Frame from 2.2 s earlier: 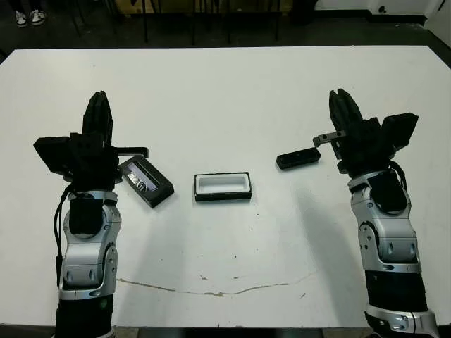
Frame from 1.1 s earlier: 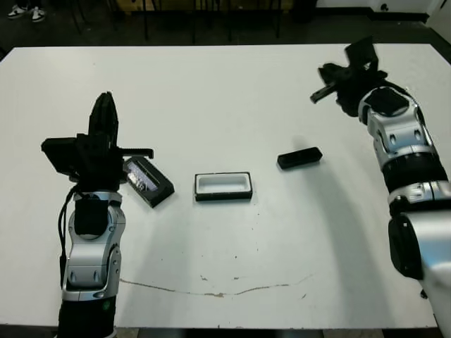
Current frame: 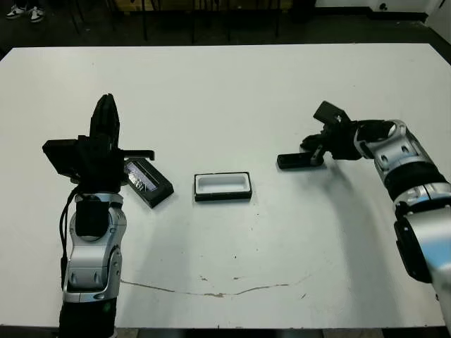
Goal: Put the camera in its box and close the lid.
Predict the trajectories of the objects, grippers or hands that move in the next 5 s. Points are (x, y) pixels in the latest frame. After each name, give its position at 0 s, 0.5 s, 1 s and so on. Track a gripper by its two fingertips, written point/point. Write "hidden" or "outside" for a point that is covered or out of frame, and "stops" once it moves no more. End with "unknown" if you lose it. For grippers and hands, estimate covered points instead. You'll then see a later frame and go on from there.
slim black camera: (300, 161) (302, 165) (300, 171) (299, 174) stops
right gripper: (300, 146)/(303, 142) (296, 153)/(299, 148) (301, 165)/(303, 160) (304, 163)/(307, 157) (322, 134)/(326, 129) (317, 142)/(324, 133) (305, 160)/(323, 137) (298, 173)/(320, 145) (291, 186)/(316, 154) (287, 188)/(309, 161) (286, 182)/(298, 168)

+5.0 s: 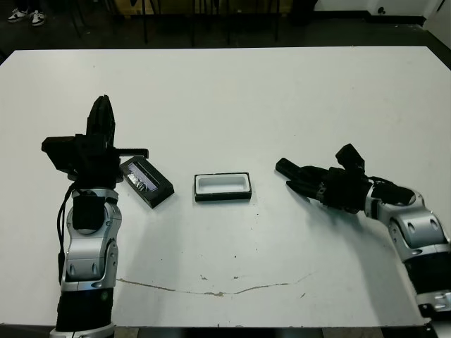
slim black camera: (298, 175) (279, 158) (260, 142) (239, 144) (225, 165) (226, 174) (225, 179) (222, 181) stops
right gripper: (286, 182)/(298, 168) (270, 167)/(279, 151) (254, 153)/(260, 134) (235, 155)/(238, 135) (223, 177)/(222, 156) (225, 185)/(223, 165) (225, 189)/(223, 169) (222, 190)/(219, 170) (221, 191)/(217, 171) (226, 190)/(221, 158) (233, 179)/(229, 133)

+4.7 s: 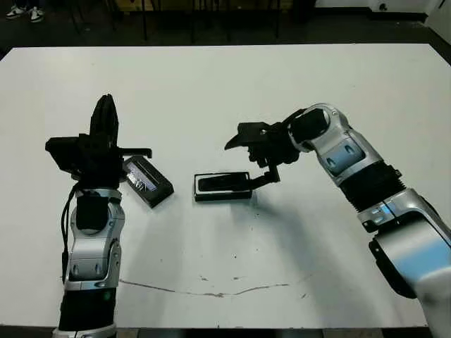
black box lid: (145, 180) (145, 180) (145, 180) (145, 180) (145, 180) (145, 180) (145, 180) (146, 180) (149, 179) (156, 178) (164, 177)
left gripper: (104, 96)/(110, 95) (104, 95)/(110, 94) (103, 95)/(109, 94) (82, 106)/(89, 108) (83, 123)/(88, 126) (97, 151)/(101, 154) (102, 171)/(107, 174) (108, 177)/(112, 180) (119, 169)/(122, 172) (132, 160)/(135, 163) (151, 151)/(154, 154)
right gripper: (230, 189)/(224, 149) (235, 173)/(233, 123) (252, 122)/(277, 82) (297, 125)/(315, 111) (317, 115)/(326, 111) (324, 105)/(331, 101) stops

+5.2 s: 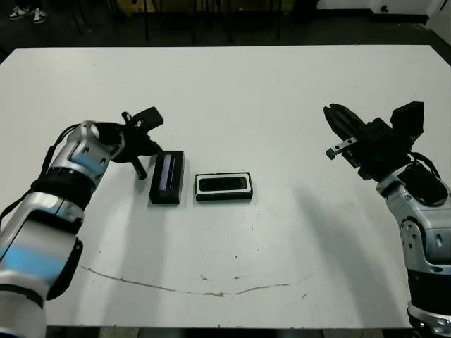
left gripper: (159, 147)/(163, 151) (157, 144)/(161, 147) (118, 99)/(124, 103) (109, 85)/(125, 93) (146, 135)/(179, 150) (154, 163)/(194, 178) (154, 170)/(199, 179) (150, 173)/(195, 180) (147, 176)/(192, 182) (146, 180)/(189, 185) (151, 180)/(187, 187)
right gripper: (324, 107)/(330, 104) (324, 108)/(330, 104) (322, 110)/(329, 106) (319, 113)/(325, 110) (316, 116)/(323, 113) (316, 120)/(322, 117) stops

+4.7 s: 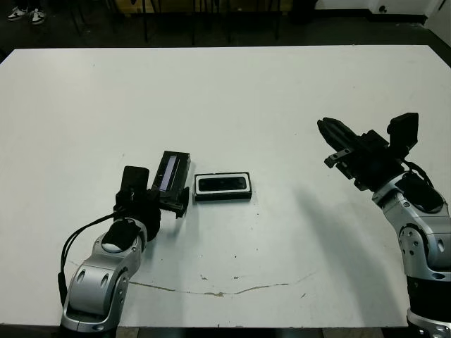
black box lid: (170, 178) (171, 177) (165, 161) (171, 140) (186, 132) (200, 156) (205, 167) (207, 176) (207, 180) stops
left gripper: (146, 181)/(188, 187) (154, 180)/(186, 188) (146, 164)/(177, 174) (151, 138)/(175, 156) (166, 121)/(178, 149) (182, 144)/(188, 172) (188, 156)/(194, 182) (190, 166)/(196, 190) (192, 170)/(196, 195) stops

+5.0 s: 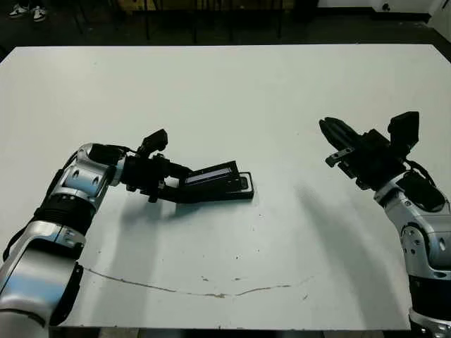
black box lid: (209, 182) (225, 180) (228, 182) (227, 185) stops
left gripper: (194, 172)/(198, 198) (208, 169)/(213, 195) (211, 170)/(216, 196) (212, 170)/(214, 201) (209, 167)/(207, 205) (179, 170)/(176, 215) (176, 151)/(179, 186) (203, 115)/(214, 130) (225, 146)/(234, 152) (224, 175)/(229, 180) (178, 120)/(185, 124)

